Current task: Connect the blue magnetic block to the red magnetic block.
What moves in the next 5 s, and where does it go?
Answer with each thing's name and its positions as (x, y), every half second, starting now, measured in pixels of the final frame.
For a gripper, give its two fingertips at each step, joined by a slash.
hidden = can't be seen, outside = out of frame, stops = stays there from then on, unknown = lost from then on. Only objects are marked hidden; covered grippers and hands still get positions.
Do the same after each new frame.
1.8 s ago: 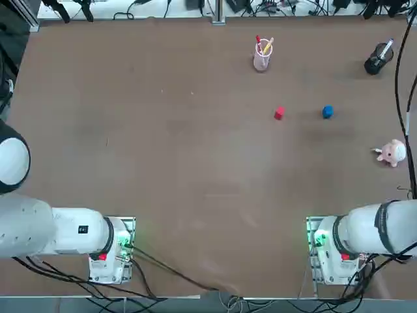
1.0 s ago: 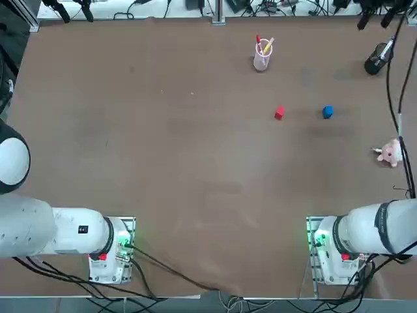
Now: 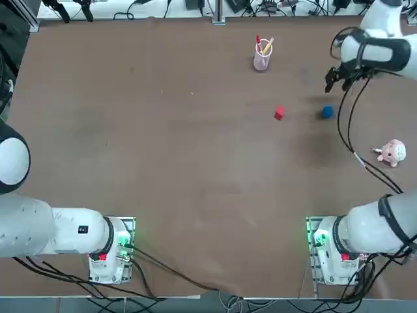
blue magnetic block: (328, 112) (328, 112) (328, 112) (329, 112) (326, 109) (320, 106) (315, 104) stops
right gripper: (327, 92)/(344, 91) (321, 104)/(337, 103) (322, 110)/(336, 109) (323, 113)/(335, 112) (320, 111)/(331, 109) (314, 108)/(325, 107) (309, 106)/(320, 105) (306, 104)/(320, 103) (303, 93)/(318, 91) (284, 96)/(300, 93) (276, 106)/(290, 97)

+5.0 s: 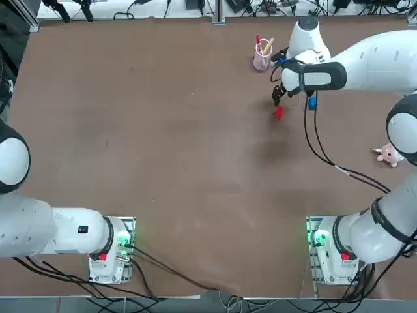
red magnetic block: (280, 113) (280, 113) (280, 113) (280, 113) (280, 113) (280, 113) (281, 111) (283, 108) (288, 106) (296, 102) (304, 96)
right gripper: (276, 106)/(290, 97) (276, 112)/(287, 104) (276, 114)/(286, 106) (276, 117)/(285, 108) (276, 119)/(284, 110) (276, 119)/(283, 110) (280, 117)/(281, 109) (286, 113)/(280, 108) (292, 112)/(284, 105) (299, 110)/(293, 99) (305, 104)/(302, 93)

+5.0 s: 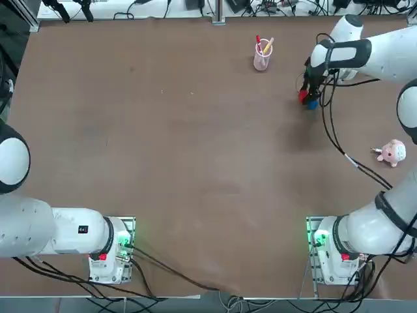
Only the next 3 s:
right gripper: (305, 104)/(302, 93) (304, 108)/(301, 97) (304, 111)/(302, 99) (307, 111)/(305, 99) (310, 107)/(306, 91) (318, 87)/(309, 70) (336, 61)/(321, 46)

